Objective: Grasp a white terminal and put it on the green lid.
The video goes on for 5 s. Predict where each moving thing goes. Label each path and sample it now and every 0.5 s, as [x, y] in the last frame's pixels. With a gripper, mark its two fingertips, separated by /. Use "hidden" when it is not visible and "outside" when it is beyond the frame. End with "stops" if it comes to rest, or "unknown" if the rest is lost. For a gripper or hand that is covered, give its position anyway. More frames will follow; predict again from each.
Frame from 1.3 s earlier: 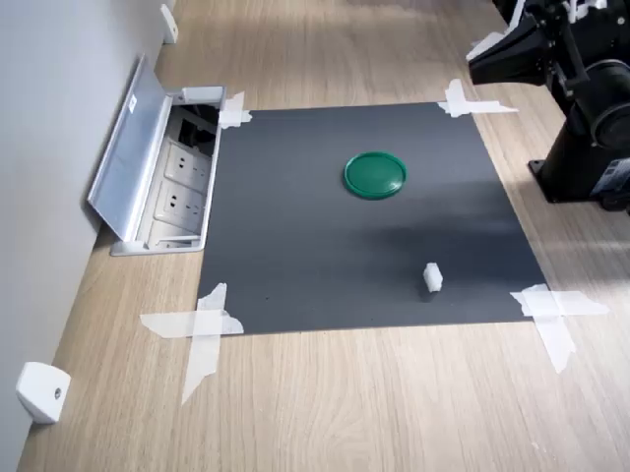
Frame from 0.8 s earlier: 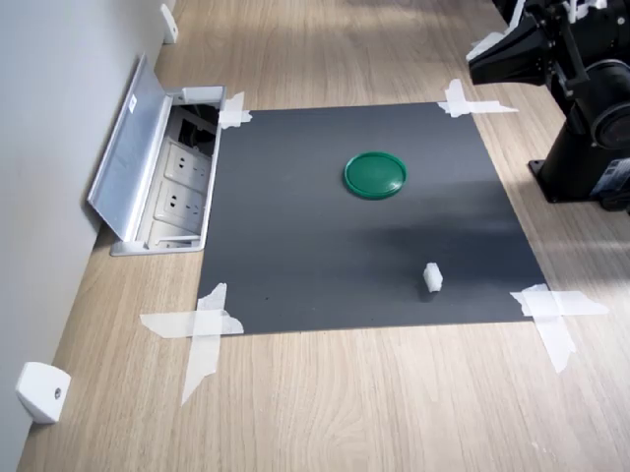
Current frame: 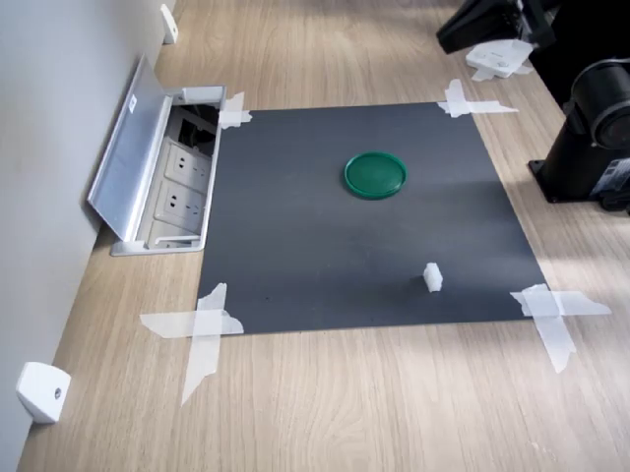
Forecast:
white terminal block: [432, 277] [432, 277] [432, 277] [432, 277] [432, 277] [432, 277] [432, 277] [432, 277] [432, 277] [434, 278] [403, 228]
black robot gripper: [439, 40]/[446, 51] [447, 102]/[466, 111] [454, 163]/[485, 171] [438, 205]/[495, 216] [413, 230]/[477, 234] [429, 259]/[490, 254] [411, 281]/[470, 273] [405, 289]/[464, 283] [405, 289]/[462, 282] [419, 287]/[452, 283] [395, 233]/[411, 234]

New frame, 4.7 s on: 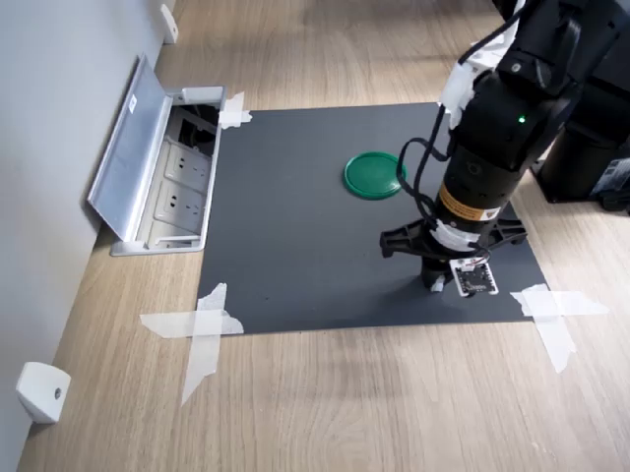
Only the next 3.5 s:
white terminal block: [436, 278] [381, 194] [370, 131] [380, 139] [380, 156] [378, 164] stops
black robot gripper: [428, 286]/[445, 283] [372, 198]/[388, 202] [362, 136]/[376, 141] [373, 144]/[386, 149] [372, 160]/[386, 165] [359, 146]/[381, 159] [326, 69]/[352, 97] outside

